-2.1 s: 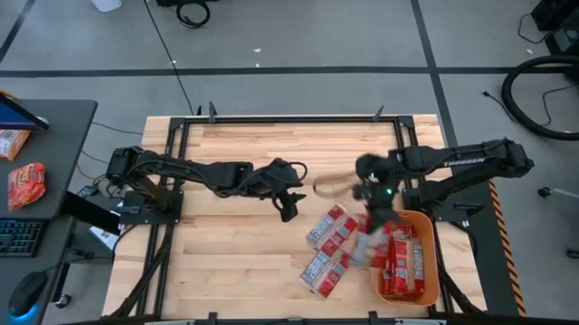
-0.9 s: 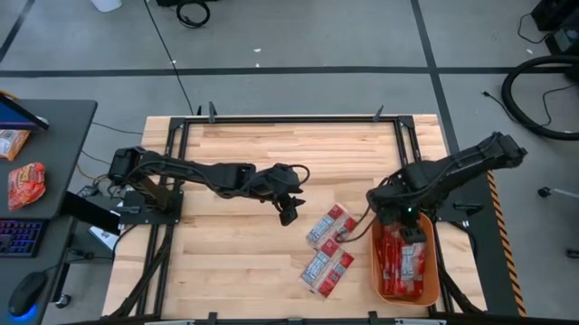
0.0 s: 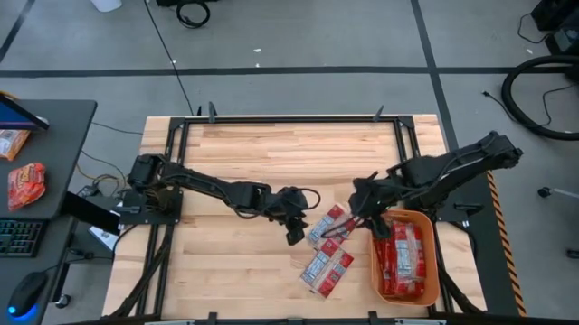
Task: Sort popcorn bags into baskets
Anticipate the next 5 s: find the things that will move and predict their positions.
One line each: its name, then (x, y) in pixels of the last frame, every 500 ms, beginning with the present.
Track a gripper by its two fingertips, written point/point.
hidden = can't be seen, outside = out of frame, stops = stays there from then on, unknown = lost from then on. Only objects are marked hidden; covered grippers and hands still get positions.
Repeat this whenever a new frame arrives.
red popcorn bag: (327, 271) (325, 268) (318, 257) (312, 236) (307, 220) (306, 220) (307, 218) (307, 215) (306, 213) (303, 213) (298, 215)
red popcorn bag: (332, 229) (331, 227) (326, 218) (326, 203) (326, 191) stops
robot's left gripper: (307, 216)/(310, 225) (269, 198)/(273, 208) (260, 187)/(264, 196) (269, 207)/(272, 216) (272, 203)/(276, 209) (273, 205)/(279, 208) (286, 212)/(292, 216) (286, 216)/(291, 221) (285, 217)/(291, 223) (285, 217)/(291, 223) (282, 226)/(287, 231)
robot's right gripper: (357, 228)/(353, 215) (336, 245)/(329, 233) (326, 240)/(321, 229) (313, 200)/(312, 190) (319, 214)/(317, 204) (321, 228)/(316, 215) (321, 222)/(317, 212) (328, 211)/(331, 204) (329, 210)/(334, 205) (315, 206)/(321, 202) (318, 216)/(322, 213)

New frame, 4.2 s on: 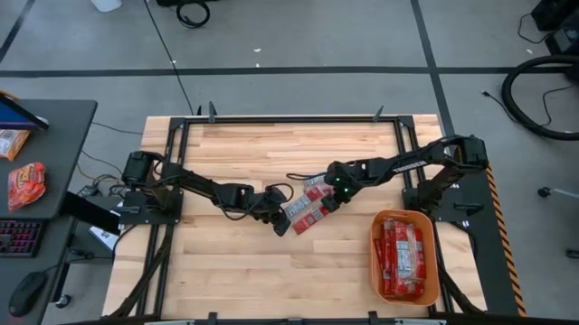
red popcorn bag: (306, 212) (301, 214) (296, 216) (292, 218) (290, 218) (287, 219) (334, 236) (379, 251) (410, 256) stops
robot's left gripper: (285, 218)/(290, 223) (285, 217)/(291, 223) (276, 228)/(281, 234) (271, 224)/(276, 231) (272, 225)/(277, 232) (272, 227)/(276, 233) (272, 208)/(276, 216) (273, 200)/(277, 207) (273, 198)/(277, 206) (275, 197)/(279, 204) (277, 194)/(281, 201)
robot's right gripper: (325, 209)/(331, 205) (316, 206)/(320, 202) (319, 217)/(323, 214) (314, 210)/(319, 206) (299, 215)/(304, 210) (296, 216)/(298, 213) (315, 230)/(315, 228) (387, 239)/(385, 238) (418, 241)/(416, 237) (414, 228)/(412, 218) (352, 195)/(354, 185)

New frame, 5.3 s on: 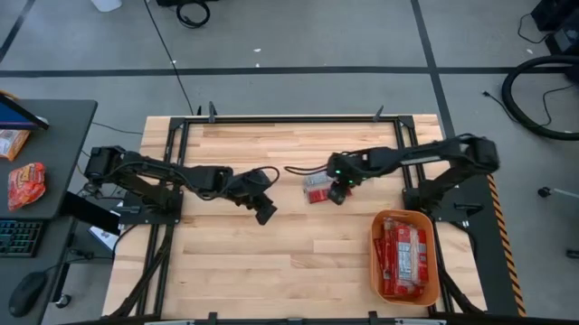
red popcorn bag: (327, 187) (311, 200) (296, 213) (287, 220) (289, 221) (290, 221) (292, 219) (293, 216) (293, 215) (302, 223) (345, 252)
robot's left gripper: (274, 202)/(278, 208) (243, 195)/(248, 203) (248, 211)/(252, 220) (256, 218)/(258, 227) (267, 212)/(270, 221) (271, 217)/(274, 224) (273, 219)/(278, 226) (274, 221)/(278, 227) (274, 223)/(278, 230) (270, 215)/(272, 223) (271, 198)/(275, 206)
robot's right gripper: (333, 190)/(338, 182) (309, 201)/(313, 194) (294, 213)/(294, 205) (316, 221)/(316, 212) (309, 220)/(309, 211) (309, 233)/(307, 218) (307, 233)/(304, 219) (305, 219)/(302, 208) (304, 215)/(303, 212) (312, 218)/(312, 218) (352, 242)/(352, 242)

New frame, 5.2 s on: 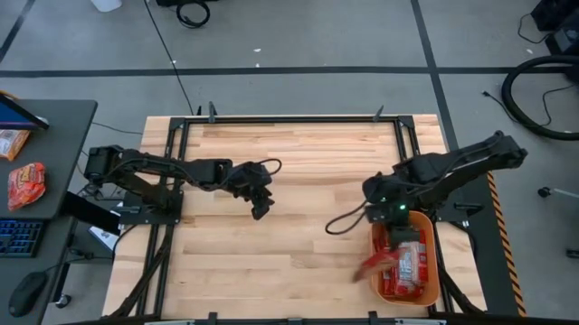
red popcorn bag: (379, 264) (423, 259) (421, 266) (414, 267) (407, 268) stops
robot's left gripper: (272, 195)/(275, 203) (276, 192)/(279, 200) (276, 192)/(279, 200) (276, 193)/(279, 201) (276, 195)/(278, 203) (274, 198)/(275, 206) (276, 197)/(276, 204) (257, 172)/(258, 179) (232, 160)/(233, 167) (215, 159)/(215, 163) (215, 162)/(215, 164)
robot's right gripper: (387, 252)/(387, 252) (431, 249)/(431, 249) (423, 258)/(423, 258) (413, 263)/(413, 262) (398, 254)/(399, 247) (361, 232)/(360, 224) (339, 188)/(340, 182) (344, 176)/(345, 171) (356, 166)/(356, 162) (360, 168)/(360, 166) (363, 169)/(362, 167)

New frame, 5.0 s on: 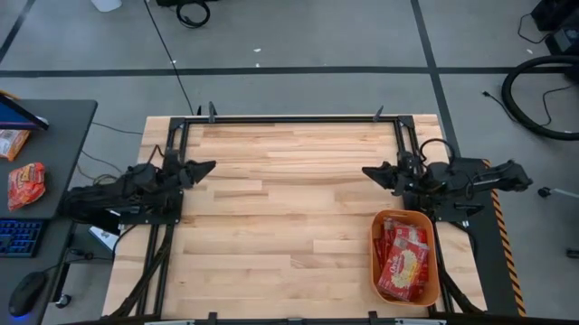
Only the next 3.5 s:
robot's right gripper: (363, 169)/(362, 167) (363, 170)/(361, 169) (356, 182)/(357, 177) stops

